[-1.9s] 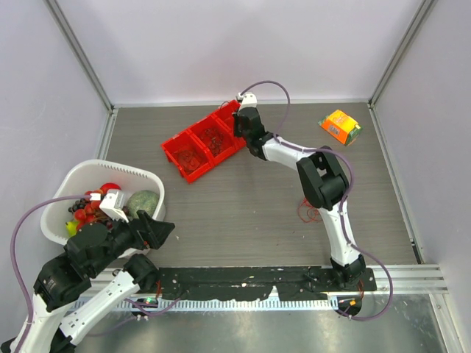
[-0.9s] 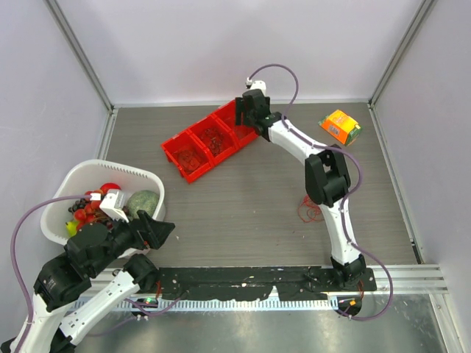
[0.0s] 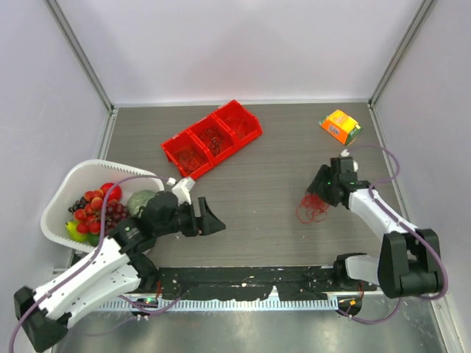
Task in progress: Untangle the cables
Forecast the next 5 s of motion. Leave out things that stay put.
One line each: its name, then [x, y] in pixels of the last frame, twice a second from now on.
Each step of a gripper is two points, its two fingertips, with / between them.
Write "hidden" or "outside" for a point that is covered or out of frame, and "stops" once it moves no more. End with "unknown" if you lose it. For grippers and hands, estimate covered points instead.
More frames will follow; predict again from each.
thin red cable: [312, 208] [272, 219] [246, 223] [245, 215] [234, 201] [187, 209] [211, 221] [235, 228] [236, 232] [235, 231] [236, 223]
thin red cable: [314, 204] [274, 214] [250, 218] [255, 211] [269, 208] [304, 194] [316, 195] [318, 194] [319, 190] stops
thin red cable: [314, 204] [274, 214] [250, 218] [255, 211] [270, 209] [304, 194] [316, 195] [318, 194] [319, 190] stops
robot's left gripper: [209, 227]/[224, 226] [225, 220]/[240, 221] [234, 215]/[244, 217] [239, 221]/[239, 221] [207, 193]/[207, 193] [168, 173]/[168, 173] [197, 181]/[197, 181] [218, 215]/[218, 215] [225, 224]/[225, 224] [224, 230]/[224, 230] [216, 230]/[227, 229]
robot's right gripper: [307, 190]/[320, 198] [253, 208]/[267, 212] [258, 210]/[268, 211] [248, 221]/[258, 220] [277, 203]/[284, 205] [318, 193]/[331, 200] [309, 180]/[327, 185] [258, 198]/[275, 196] [251, 228]/[265, 235] [233, 228]/[242, 239] [236, 226]/[237, 226]

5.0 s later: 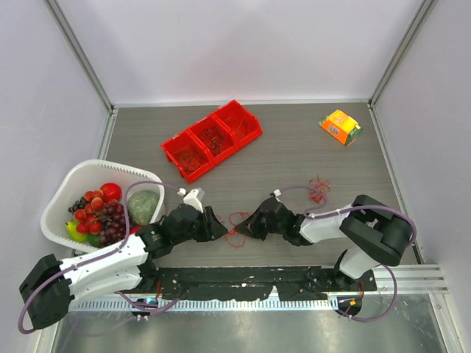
thin red cable: [235, 229] [249, 163] [247, 129] [244, 125] stops
thin red cable: [319, 190] [319, 190] hidden hidden hidden [319, 190] [317, 193] [266, 216] [249, 225] [251, 227] [260, 210]
thin red cable: [319, 190] [319, 190] hidden hidden hidden [319, 190] [317, 193] [266, 217] [250, 227] [251, 229] [261, 211]
robot's left gripper: [218, 230]/[226, 229] [186, 206]/[205, 208] [157, 217]/[177, 220] [151, 219]/[171, 221] [152, 218]/[172, 221] [154, 218]/[175, 220] [173, 217]/[195, 220] [206, 222]/[221, 224] [214, 229]/[230, 229] [229, 220]/[245, 221] [234, 211]/[234, 211]
robot's right gripper: [237, 228]/[238, 228] [248, 150]/[248, 150] [249, 119]/[250, 118] [240, 124]/[241, 124] [238, 125]/[243, 124] [244, 109]/[263, 108] [325, 168]/[341, 178] [259, 215]/[271, 215] [253, 219]/[265, 219] [263, 230]/[267, 231] [275, 230]/[276, 230]

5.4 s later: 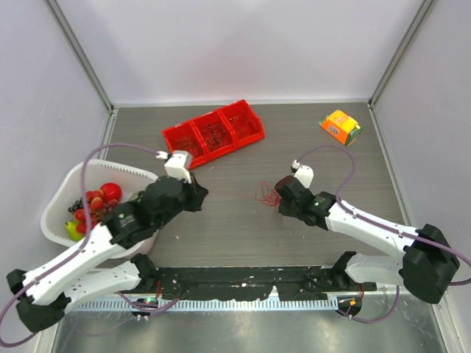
thin red cable: [268, 195] [270, 201] [257, 204] [259, 206] [259, 205] [254, 206] [244, 201] [236, 195] [236, 198] [233, 194] [231, 190]
thin red cable: [269, 196] [274, 203] [260, 207] [261, 208] [260, 208] [254, 209] [246, 205] [238, 198] [238, 200] [235, 196] [233, 192]
robot's left gripper: [205, 189]/[205, 189] [165, 168]/[165, 168] [224, 205]/[238, 208] [239, 210]/[254, 211] [243, 204]/[249, 204] [244, 203]/[244, 203] [227, 175]/[227, 175] [227, 181]/[227, 181] stops
robot's right gripper: [284, 206]/[284, 206] [296, 209]/[308, 212] [268, 215]/[272, 216] [270, 217]/[276, 218] [269, 216]/[276, 217] [255, 210]/[270, 210] [274, 202]/[283, 203] [248, 190]/[264, 186] [239, 190]/[253, 185] [235, 197]/[247, 192] [233, 187]/[245, 183]

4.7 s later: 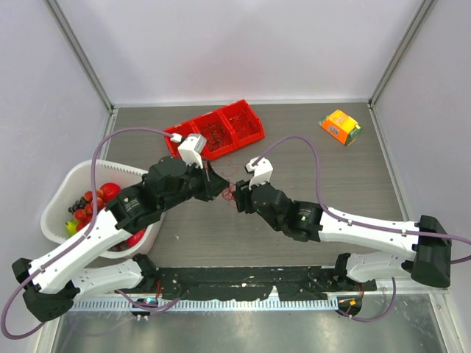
thin red cable: [230, 191] [232, 189] [243, 187] [236, 202] [240, 199] [236, 201] [240, 188] [215, 160] [183, 169] [194, 188] [222, 186]
thin red cable: [232, 193] [234, 191] [251, 192] [235, 218] [240, 216] [234, 218] [244, 207] [255, 199] [204, 219] [194, 230] [228, 219]
robot's left gripper: [227, 182]/[227, 182] [234, 186]/[234, 186] [224, 177]/[224, 177] [229, 175]/[229, 175] [230, 172]/[230, 172] [231, 171]/[231, 171] [228, 164]/[228, 164] [170, 117]/[170, 118] [143, 99]/[143, 99] [203, 129]/[203, 129] [200, 124]/[200, 124]
robot's right gripper: [234, 192]/[247, 187] [234, 182]/[244, 179] [259, 189]/[269, 189] [260, 201]/[276, 197] [240, 220]/[252, 213] [239, 207]/[251, 196] [221, 192]/[228, 189] [248, 197]/[256, 196] [281, 185]/[293, 187] [218, 216]/[229, 204] [209, 175]/[222, 163]

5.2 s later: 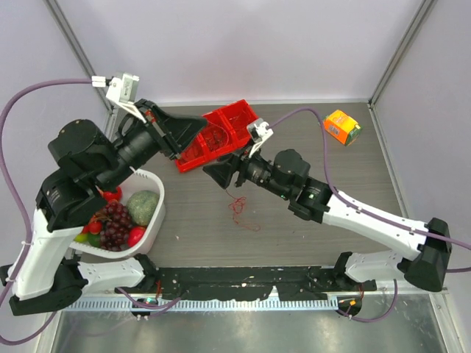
thin red cable: [230, 182] [206, 158] [173, 149] [188, 168] [237, 179] [237, 187] [238, 195] [242, 202] [249, 206] stops
thin red cable: [241, 213] [240, 211] [240, 209] [239, 210] [247, 207] [267, 205] [287, 202] [300, 201] stops
robot's left gripper: [204, 120]/[205, 120] [160, 71]/[160, 71] [126, 73]/[126, 73] [183, 102]/[183, 102] [207, 104]/[207, 104] [197, 91]/[197, 91] [201, 121]/[201, 121] [233, 184]/[233, 184] [233, 191]/[236, 191] [219, 192]/[242, 192] [193, 195]/[214, 197]
robot's right gripper: [205, 167]/[217, 158] [229, 182]/[232, 181] [264, 171]/[267, 172] [278, 159]/[288, 160] [261, 191]/[275, 191] [248, 200]/[261, 200] [284, 196]/[285, 197] [314, 181]/[333, 187] [268, 192]/[287, 192] [246, 205]/[262, 205] [240, 196]/[255, 201]

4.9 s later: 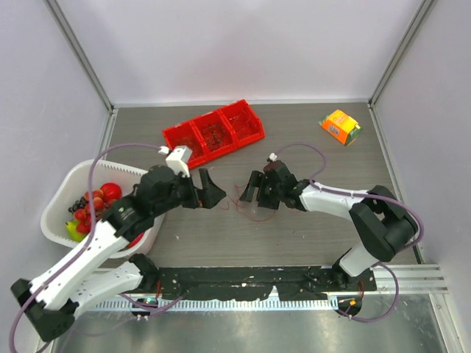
thin red cable: [247, 204] [244, 207] [241, 214] [232, 212] [227, 210] [229, 210] [230, 213] [229, 216] [226, 217] [225, 218] [225, 222]
thin red cable: [300, 201] [300, 201] [301, 201] [304, 201] [306, 201] [306, 201] [306, 201] [306, 201] [309, 197] [316, 194] [317, 193]
robot's left gripper: [201, 191]/[224, 193] [173, 202]/[195, 206] [168, 208]/[190, 212] [206, 200]/[223, 207] [221, 193]/[235, 202] [229, 198]/[237, 204] [233, 205]/[233, 205] [227, 210]/[227, 210] stops
robot's right gripper: [241, 199]/[258, 205] [239, 195]/[248, 196] [246, 198]/[247, 198] [233, 185]/[233, 185] [226, 193]/[226, 193] [222, 185]/[222, 186] [224, 188]/[229, 192] [243, 191]/[256, 196] [222, 196]/[231, 204] [218, 195]/[228, 204] [219, 199]/[224, 203]

